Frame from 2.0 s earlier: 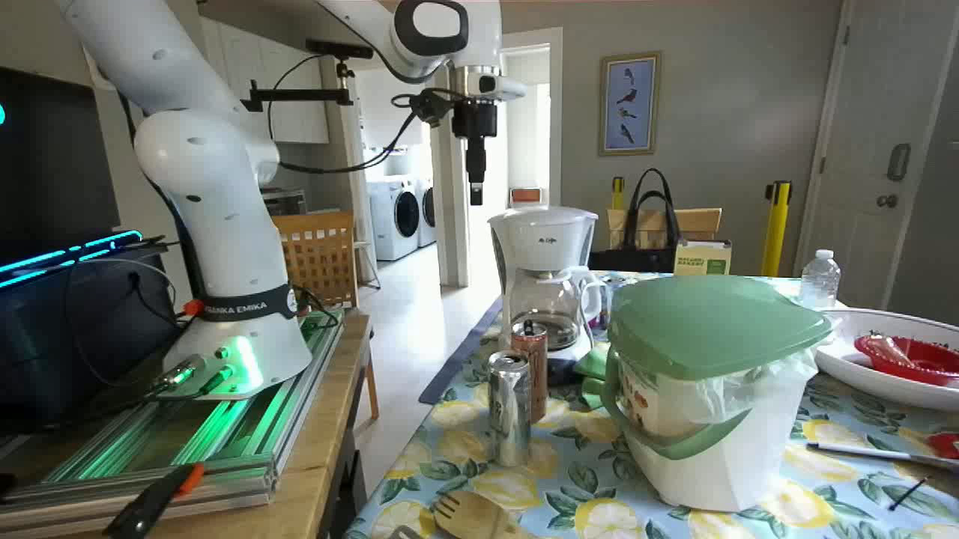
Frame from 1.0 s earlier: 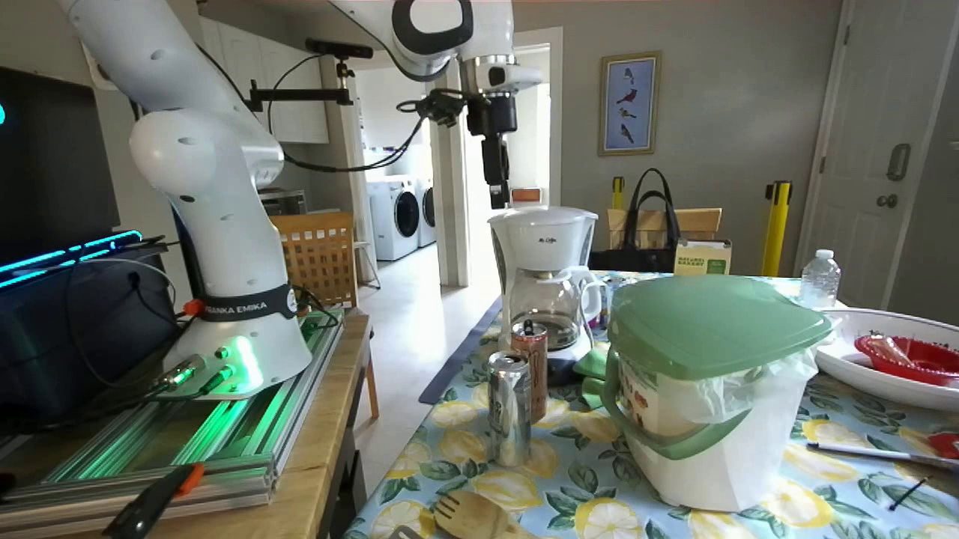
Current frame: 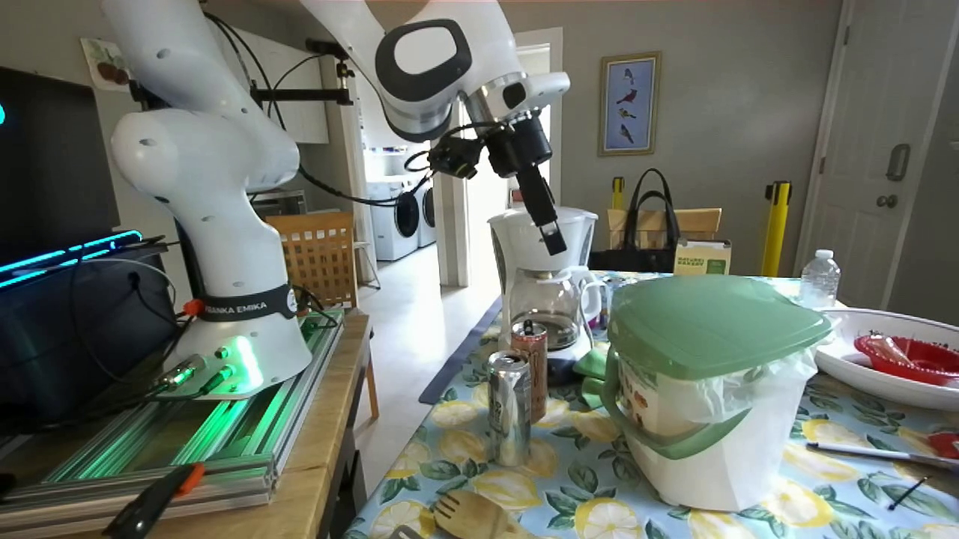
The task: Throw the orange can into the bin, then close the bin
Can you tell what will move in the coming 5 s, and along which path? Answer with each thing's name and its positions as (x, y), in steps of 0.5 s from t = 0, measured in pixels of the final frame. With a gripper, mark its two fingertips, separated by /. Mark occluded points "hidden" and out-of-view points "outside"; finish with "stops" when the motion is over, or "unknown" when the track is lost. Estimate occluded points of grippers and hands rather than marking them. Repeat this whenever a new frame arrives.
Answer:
gripper: (560, 252)/(559, 246) (558, 265)/(558, 258) (564, 297)/(563, 285) (593, 313)/(583, 303) (608, 311)/(588, 308) (618, 309)/(593, 311) (620, 321)/(593, 326) (632, 319)/(605, 327) (632, 319)/(606, 327) (633, 313)/(607, 321) (638, 301)/(612, 311)

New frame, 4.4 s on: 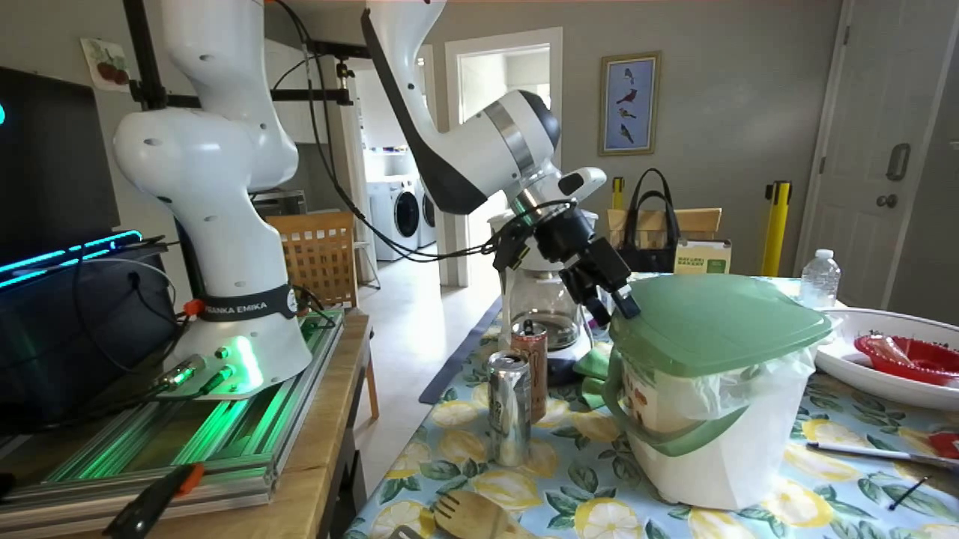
green bin lid: (716, 319) (725, 310) (734, 301) (740, 284) (745, 261) (758, 246) (776, 236) (792, 227) (801, 223) (811, 220) (818, 219)
gripper: (632, 315)/(607, 323) (636, 305)/(610, 314) (647, 279)/(621, 293) (660, 242)/(634, 262) (674, 209)/(650, 234) (706, 174)/(679, 206) (735, 140)/(705, 179) (762, 120)/(729, 163) (791, 115)/(754, 160) (820, 106)/(779, 153) (823, 106)/(784, 150)

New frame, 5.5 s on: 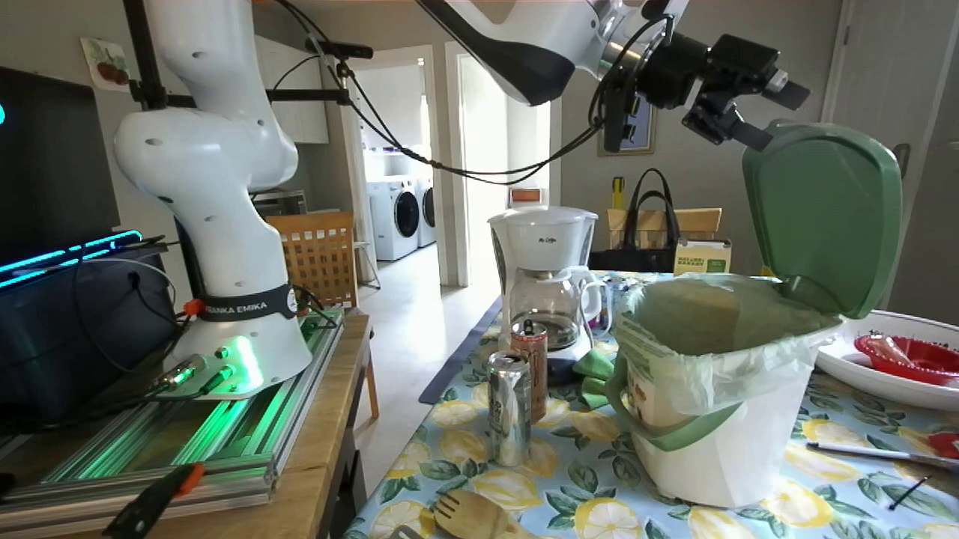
gripper: (801, 102)/(767, 142) (740, 109)/(719, 140) (659, 168)/(655, 178) (591, 223)/(592, 216) (549, 252)/(552, 239) (526, 279)/(529, 265) (526, 305)/(523, 287) (534, 326)/(521, 306) (539, 337)/(522, 318) (537, 344)/(525, 329) (541, 339)/(530, 326)

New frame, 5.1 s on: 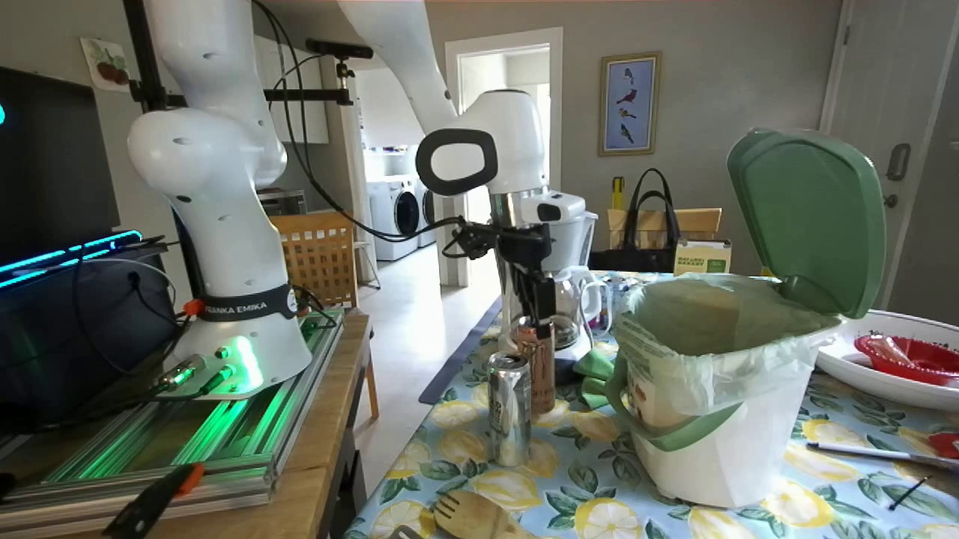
orange can: (536, 365) (560, 333) (578, 294) (600, 254) (627, 226) (650, 217) (666, 231) (675, 244) (674, 253) (699, 335) (704, 353)
gripper: (543, 337)/(531, 324) (565, 300)/(552, 290) (579, 258)/(565, 251) (598, 209)/(584, 206) (623, 176)/(608, 176) (644, 163)/(629, 165) (662, 184)/(645, 184) (671, 197)/(654, 196) (676, 206)/(657, 203) (682, 202)/(655, 199) (682, 200)/(655, 197)

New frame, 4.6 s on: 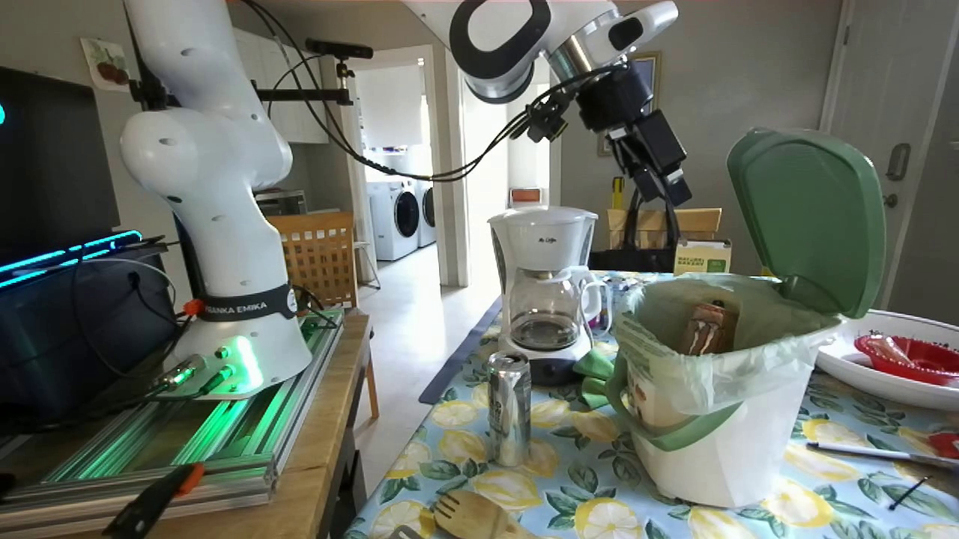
green bin lid: (808, 220) (808, 220) (808, 220) (808, 220) (808, 220) (808, 220) (808, 220) (807, 220) (804, 222) (784, 241) (719, 319)
gripper: (682, 202)/(655, 199) (682, 197)/(655, 195) (695, 146)/(675, 147) (712, 87)/(711, 85) (728, 76)/(739, 68) (776, 87)/(776, 81) (833, 87)/(807, 91) (854, 112)/(814, 115) (846, 133)/(804, 131) (826, 151)/(785, 147) (782, 184)/(749, 175)

